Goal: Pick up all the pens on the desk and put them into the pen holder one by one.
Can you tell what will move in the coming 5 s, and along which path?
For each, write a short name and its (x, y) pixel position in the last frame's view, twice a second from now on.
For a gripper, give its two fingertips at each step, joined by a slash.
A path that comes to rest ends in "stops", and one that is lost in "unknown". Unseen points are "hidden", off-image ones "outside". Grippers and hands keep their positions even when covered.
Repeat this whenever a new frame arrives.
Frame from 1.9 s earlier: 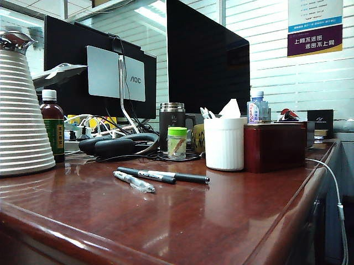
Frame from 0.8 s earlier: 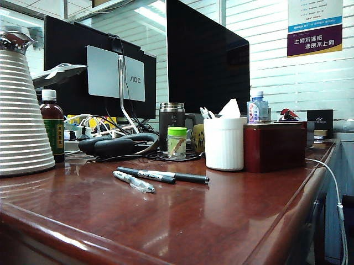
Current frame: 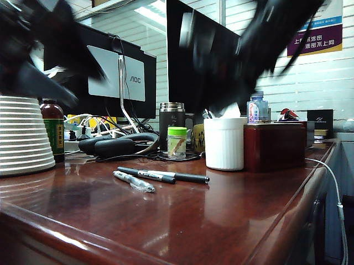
white marker with black cap: (175, 176) (175, 176) (174, 176) (174, 176) (178, 168) (204, 36) (215, 51) (217, 81) (219, 93) (216, 102) (218, 112)
clear pen with grey grip: (134, 182) (134, 182) (134, 182) (115, 185) (105, 187) stops
black marker with white label: (147, 175) (147, 175) (146, 175) (124, 177) (110, 180) stops
robot's left gripper: (73, 94)/(104, 75) (88, 114)/(122, 107) (80, 126)/(114, 120) (75, 131)/(110, 126) (71, 135)/(106, 130) (78, 126)/(113, 121) (96, 98)/(131, 88) (94, 109)/(129, 100) (93, 121)/(128, 114) stops
robot's right gripper: (189, 109)/(208, 109) (179, 180)/(194, 172) (161, 178)/(175, 167) (155, 183)/(165, 176) (161, 179)/(163, 178) (184, 21)/(186, 22) (210, 42)/(213, 43) (211, 73)/(214, 74) (204, 85)/(218, 88) (198, 94)/(210, 98) (200, 106)/(218, 110)

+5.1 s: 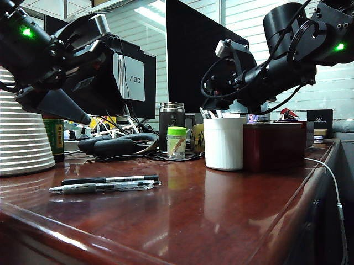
white marker with black cap: (220, 115) (219, 118) (220, 101) (220, 107) (220, 107) (222, 106) (221, 108) (219, 113) (222, 130) stops
robot's left gripper: (93, 122)/(128, 115) (93, 122)/(128, 115) (92, 122)/(128, 115) (92, 122)/(128, 115) (92, 122)/(128, 115) (92, 122)/(128, 115) (92, 122)/(128, 115) (92, 122)/(128, 115) (91, 125)/(127, 118) (99, 168)/(128, 171) (92, 186)/(120, 191)
robot's right gripper: (201, 108)/(216, 111) (202, 115)/(218, 117) (202, 93)/(218, 96) (203, 100)/(219, 102) (207, 104)/(218, 105) (203, 105)/(222, 107) (203, 105)/(222, 107) (210, 106)/(216, 107) (199, 85)/(215, 89) (213, 55)/(229, 62) (217, 65)/(233, 72)

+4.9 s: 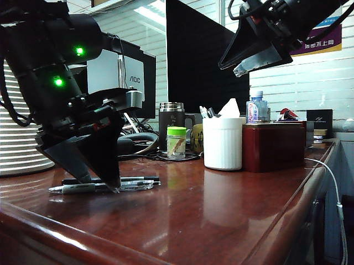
clear pen with grey grip: (105, 187) (105, 189) (155, 131) (189, 39) (213, 52) (228, 96) (260, 113) (289, 175) (292, 176) stops
black marker with white label: (111, 181) (93, 181) (88, 181) stops
robot's left gripper: (93, 185)/(120, 191) (103, 195)/(108, 195) (155, 151)/(157, 151) (189, 37)/(191, 35) (212, 57)/(214, 56) (232, 97)/(234, 96) (236, 107)/(240, 104) (241, 84)/(254, 69) (183, 66)/(214, 43) (98, 155)/(136, 163) (83, 171)/(130, 173)
robot's right gripper: (217, 65)/(232, 72) (220, 68)/(236, 74) (222, 69)/(238, 74) (255, 37)/(273, 38) (270, 26)/(288, 26) (279, 29)/(297, 29) (279, 31)/(297, 31) (279, 31)/(297, 31) (284, 54)/(301, 53) (273, 62)/(288, 62) (272, 61)/(288, 62)

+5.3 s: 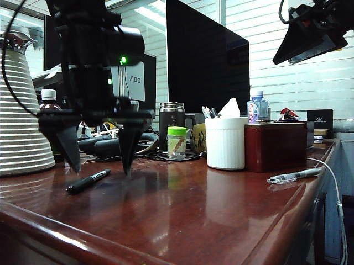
black marker with white label: (88, 181) (89, 181) (100, 181) (155, 118) (200, 74) (220, 77) (225, 100) (220, 127) stops
robot's left gripper: (82, 175)/(130, 177) (87, 186)/(127, 187) (106, 184)/(108, 184) (166, 123)/(168, 122) (205, 49)/(207, 47) (226, 70)/(227, 69) (232, 88)/(233, 88) (231, 88)/(241, 83) (204, 90)/(234, 63) (152, 139)/(187, 122) (141, 147)/(175, 130)
robot's right gripper: (272, 61)/(288, 62) (272, 61)/(288, 62) (272, 61)/(288, 62) (272, 61)/(288, 62) (272, 57)/(288, 57) (274, 53)/(290, 52) (276, 54)/(292, 53) (276, 54)/(292, 54) (292, 85)/(307, 83) (302, 142)/(303, 132) (303, 161)/(297, 147)

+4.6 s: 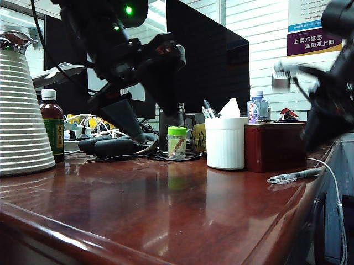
clear pen with grey grip: (294, 176) (294, 176) (294, 176) (289, 175) (291, 175) (254, 148) (218, 44) (218, 78) (217, 95) (215, 111) (213, 121)
robot's left gripper: (147, 143)/(182, 125) (141, 147)/(175, 130) (147, 143)/(180, 127) (147, 141)/(179, 128) (146, 141)/(179, 129) (144, 141)/(176, 130) (149, 136)/(181, 126) (154, 129)/(185, 121) (155, 127)/(186, 120) (153, 128)/(185, 121) (161, 86)/(162, 86)
robot's right gripper: (306, 153)/(303, 140) (300, 168)/(293, 153) (299, 185)/(293, 170) (292, 182)/(290, 174) (283, 182)/(282, 180) (233, 143)/(234, 142) (216, 37)/(218, 38) (214, 74)/(217, 74) (215, 98)/(218, 98) (209, 95)/(219, 99) outside

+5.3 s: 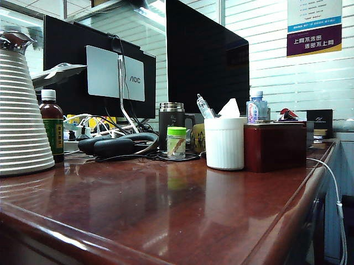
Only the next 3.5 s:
robot's left gripper: (142, 0)/(142, 0) outside outside (26, 107)/(27, 107) (19, 124)/(19, 124) outside outside outside

